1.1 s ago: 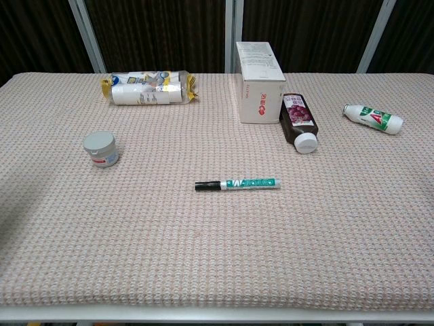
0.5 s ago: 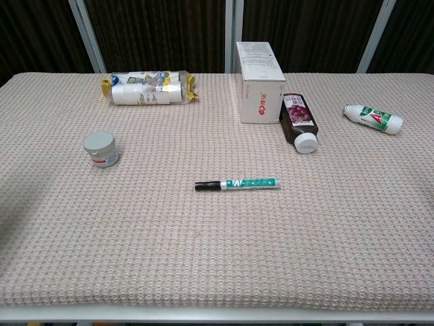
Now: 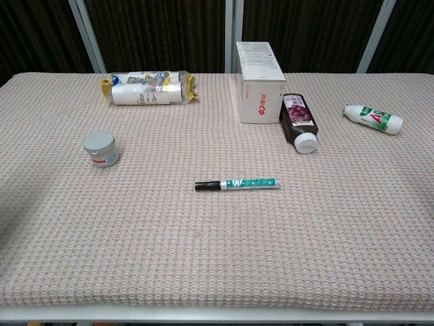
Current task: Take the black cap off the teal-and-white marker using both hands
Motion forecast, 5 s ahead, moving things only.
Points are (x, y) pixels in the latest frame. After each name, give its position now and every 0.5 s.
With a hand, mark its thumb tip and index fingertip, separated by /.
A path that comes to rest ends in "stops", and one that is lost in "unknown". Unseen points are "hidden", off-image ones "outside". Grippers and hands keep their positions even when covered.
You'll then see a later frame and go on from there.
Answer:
teal-and-white marker: (244, 184) (244, 184) (244, 184) (244, 184) (244, 184) (244, 184) (244, 187) (254, 173) (269, 136) (250, 105) (219, 89)
black marker cap: (207, 186) (207, 186) (207, 186) (207, 186) (207, 186) (208, 187) (210, 195) (218, 181) (231, 140) (213, 108) (183, 90)
left robot hand: outside outside (1, 196)/(7, 120) (3, 202)/(12, 127) (7, 201)/(16, 126) (6, 205)/(15, 131) (3, 211)/(12, 137) (6, 205)/(16, 132) (47, 168)/(56, 98) (78, 127)/(77, 70) (97, 103)/(91, 59)
right robot hand: outside (361, 145)/(355, 118) (288, 170)/(278, 151) (272, 188)/(258, 166) (267, 192)/(254, 171) (263, 195)/(252, 177) (262, 191)/(251, 179) (270, 178)/(260, 166) (284, 143)/(275, 130) (267, 112)/(259, 99) (236, 97)/(229, 83)

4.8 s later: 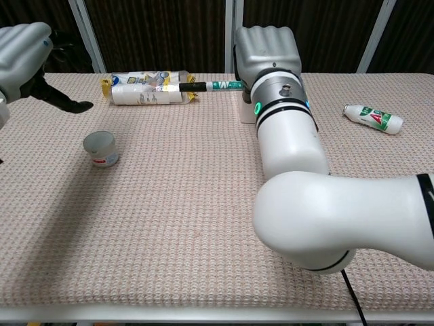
teal-and-white marker: (229, 86) (202, 94) (193, 94) (189, 94) (189, 94) (188, 97) (188, 98) (230, 111) (259, 138) (269, 159) (273, 161)
black marker cap: (193, 87) (166, 96) (157, 96) (154, 96) (154, 96) (153, 95) (145, 97) (127, 117) (120, 147) (126, 168) (128, 171)
left robot hand: (92, 105)/(84, 54) (107, 100)/(105, 69) (133, 107)/(132, 80) (144, 109)/(143, 86) (148, 106)/(147, 87) (153, 102)/(151, 89) (146, 103)/(143, 91) (127, 123)/(123, 111) (121, 154)/(117, 142) (113, 166)/(109, 142) (45, 175)/(41, 131)
right robot hand: (245, 94)/(239, 79) (218, 103)/(212, 89) (210, 102)/(204, 88) (206, 102)/(200, 88) (206, 102)/(200, 88) (204, 105)/(198, 91) (204, 106)/(197, 93) (246, 120)/(240, 105) (275, 148)/(267, 133) (279, 163)/(270, 126) (338, 175)/(327, 107)

